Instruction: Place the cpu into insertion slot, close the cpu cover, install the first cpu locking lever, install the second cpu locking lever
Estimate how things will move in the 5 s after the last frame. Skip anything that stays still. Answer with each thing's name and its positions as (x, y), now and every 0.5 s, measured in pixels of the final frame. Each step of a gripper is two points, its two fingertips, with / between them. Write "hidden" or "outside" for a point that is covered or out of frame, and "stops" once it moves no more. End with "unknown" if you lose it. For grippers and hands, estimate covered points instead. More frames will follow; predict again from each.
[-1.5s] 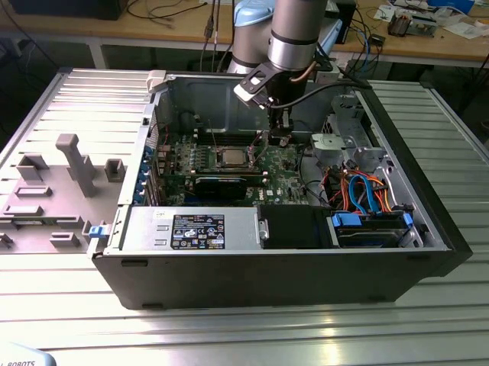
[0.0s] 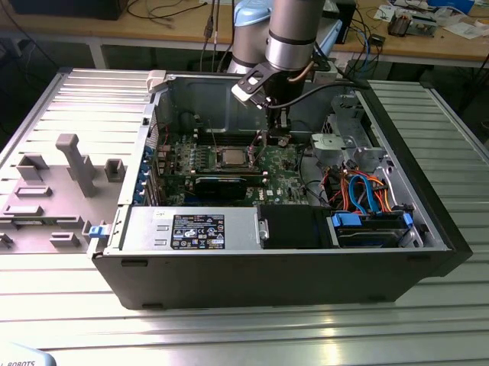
metal CPU cover: (254, 146) (254, 145) (253, 145) (252, 144) (252, 144) (251, 144) (250, 144) (250, 143) (246, 145) (237, 154) (235, 156)
wire CPU locking lever: (261, 150) (260, 150) (259, 149) (257, 149) (256, 148) (255, 148) (254, 148) (253, 147) (249, 150) (238, 162) (235, 164)
gripper: (272, 144)/(272, 143) (270, 144)/(270, 143) (268, 144)/(268, 143) (267, 143)/(267, 143) (266, 143)/(266, 143) (265, 143)/(265, 143) (264, 143)/(264, 143) (263, 143)/(263, 143) stops

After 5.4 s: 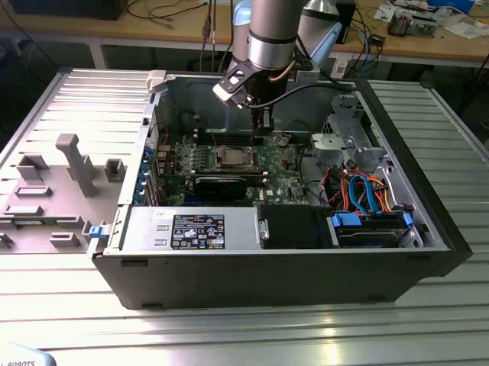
gripper: (257, 143)/(256, 143) (252, 144)/(252, 144) (247, 145)/(247, 144) (245, 145)/(245, 145) (245, 145)/(245, 145) (244, 145)/(244, 145) (241, 145)/(241, 145) (234, 146)/(234, 145) (230, 147)/(230, 147) (229, 150)/(229, 150) (226, 152)/(226, 152)

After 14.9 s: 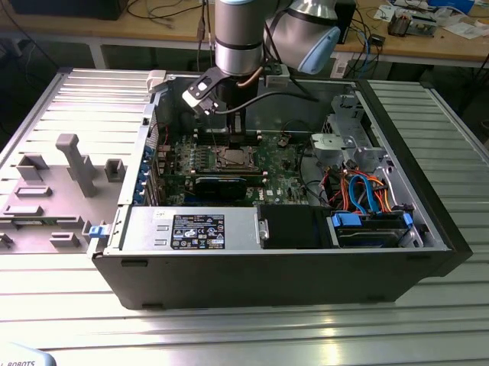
gripper: (234, 148)/(234, 147) (234, 146)/(234, 146) (234, 145)/(234, 145) (234, 145)/(234, 144) (234, 145)/(234, 144) (234, 144)/(234, 143) (235, 140)/(235, 139) stops

